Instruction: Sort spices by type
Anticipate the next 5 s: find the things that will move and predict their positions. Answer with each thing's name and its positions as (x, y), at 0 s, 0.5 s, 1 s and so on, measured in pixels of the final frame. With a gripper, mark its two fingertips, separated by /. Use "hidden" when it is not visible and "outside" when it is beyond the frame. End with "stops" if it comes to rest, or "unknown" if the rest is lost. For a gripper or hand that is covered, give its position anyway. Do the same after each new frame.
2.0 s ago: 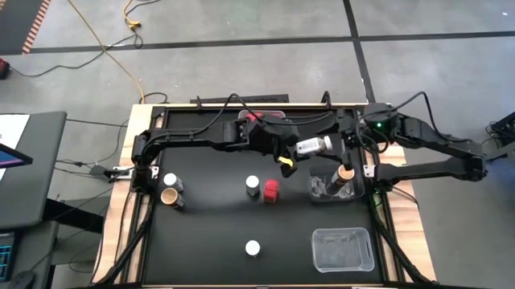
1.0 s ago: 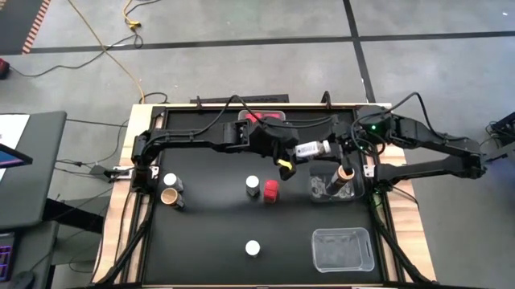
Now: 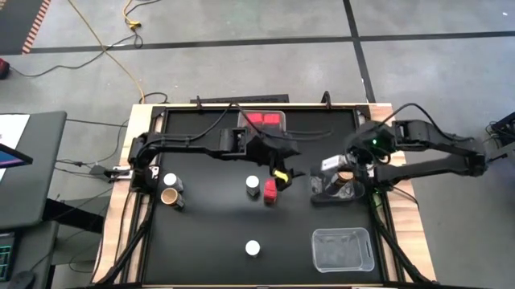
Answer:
white-capped spice bottle with white label: (336, 162) (339, 180) (350, 219) (356, 243) hidden hidden hidden hidden hidden hidden hidden
robot's left gripper: (301, 154)/(304, 173) (292, 173)/(293, 193) (276, 201)/(277, 222) (255, 210)/(254, 232) (255, 218)/(252, 240) stops
robot's right gripper: (338, 170)/(339, 159) (340, 189)/(343, 178) (347, 224)/(349, 211) (358, 249)/(358, 234) (354, 251)/(354, 237) (356, 253)/(356, 239) (356, 253)/(355, 238) (357, 253)/(356, 238) (357, 249)/(355, 234) stops

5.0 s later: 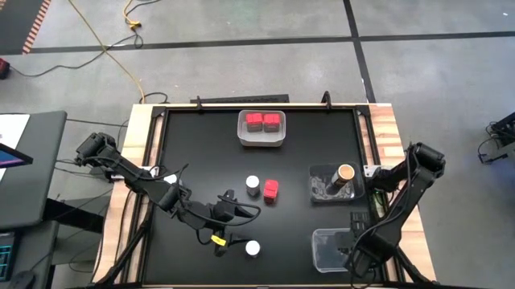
robot's left gripper: (254, 219)/(252, 241) (254, 219)/(251, 241) (252, 223)/(249, 245) (252, 223)/(249, 245) (252, 223)/(249, 245) (252, 223)/(249, 245) (251, 223)/(248, 245) (250, 222)/(248, 244) (250, 222)/(248, 244) (250, 222)/(249, 243) (251, 203)/(257, 219)
robot's right gripper: (358, 249)/(356, 233) (357, 247)/(356, 230) (356, 243)/(358, 227) (340, 250)/(347, 236) (338, 266)/(350, 258) (343, 262)/(357, 256) (338, 256)/(352, 251) (332, 254)/(345, 249) (340, 248)/(353, 240) (340, 222)/(351, 210) (322, 225)/(325, 213)

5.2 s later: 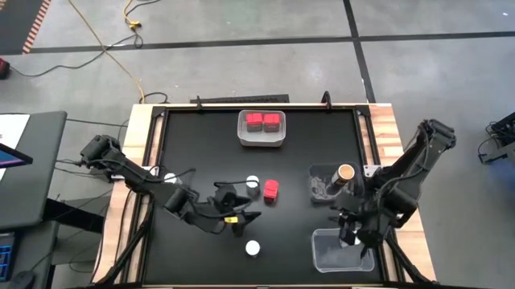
robot's left gripper: (252, 201)/(260, 215) (253, 207)/(268, 213) (256, 220)/(265, 238) (263, 226)/(262, 248) (261, 246)/(251, 265) (257, 247)/(250, 263) (241, 235)/(241, 247) (215, 213)/(223, 220) (198, 206)/(209, 205) (208, 211)/(218, 209) (210, 213)/(225, 209)
robot's right gripper: (328, 219)/(330, 208) (332, 210)/(334, 200) stops

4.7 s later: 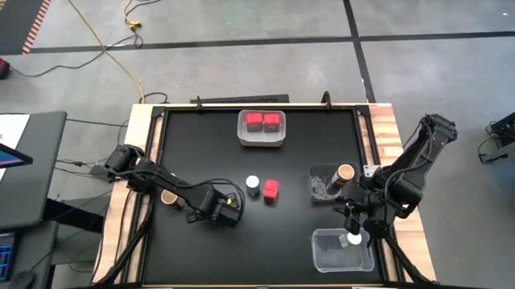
white-capped spice bottle: hidden hidden hidden hidden (216, 212) hidden hidden hidden hidden hidden (295, 216)
robot's left gripper: (207, 211)/(220, 208) (210, 212)/(226, 209) (207, 211)/(223, 209) (204, 205)/(220, 207) (210, 188)/(220, 201) (219, 193)/(221, 209) (218, 203)/(219, 220) (218, 208)/(219, 219) (224, 209)/(226, 220) (254, 206)/(259, 217) (292, 212)/(297, 223)
robot's right gripper: (332, 209)/(335, 199) (332, 209)/(335, 199) (332, 209)/(335, 199) (332, 209)/(335, 199) (329, 205)/(333, 195) (325, 197)/(330, 189) (324, 195)/(330, 188) (324, 195)/(330, 188) (329, 195)/(335, 187) (338, 197)/(342, 188) (338, 192)/(341, 184)

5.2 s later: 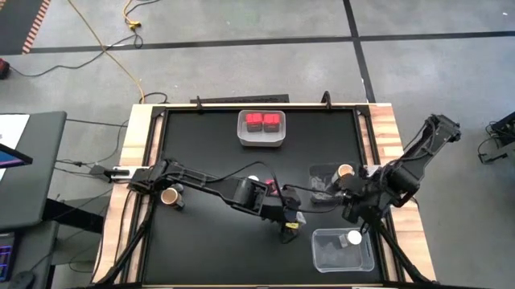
white-capped spice bottle: (295, 216) hidden hidden hidden hidden hidden hidden (262, 232) hidden hidden hidden
robot's left gripper: (290, 211)/(295, 222) (267, 211)/(270, 223) (258, 221)/(261, 233) (259, 226)/(262, 238) (261, 225)/(265, 237) (261, 222)/(266, 239) (246, 207)/(250, 226) (244, 212)/(247, 232) (232, 218)/(229, 237) (224, 217)/(221, 235) (224, 217)/(221, 235)
robot's right gripper: (333, 198)/(335, 189) (308, 214)/(308, 198) (298, 223)/(298, 204) (298, 223)/(299, 204) (299, 223)/(299, 204) (299, 223)/(299, 204) (289, 227)/(288, 208) (266, 236)/(264, 216) (258, 241)/(255, 222) (256, 239)/(253, 220) (256, 238)/(252, 218)

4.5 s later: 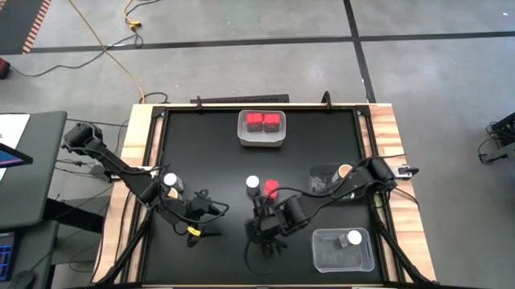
white-capped spice bottle: hidden hidden hidden hidden hidden hidden hidden (311, 217) (340, 224) (345, 239) (342, 255)
robot's left gripper: (224, 217)/(221, 235) (224, 217)/(221, 235) (223, 217)/(220, 235) (224, 217)/(220, 235) (224, 216)/(221, 234) (224, 216)/(221, 233) (224, 216)/(221, 233) (224, 215)/(222, 233) (225, 211)/(223, 229) (226, 207)/(225, 224) (225, 207)/(224, 224)
robot's right gripper: (256, 239)/(253, 220) (256, 238)/(252, 218) (255, 238)/(253, 215) (263, 242)/(255, 220) (263, 242)/(256, 222) (262, 239)/(258, 224) (265, 233)/(263, 220) (314, 220)/(315, 205) (342, 232)/(343, 218) (340, 241)/(339, 227) (336, 260)/(336, 246)

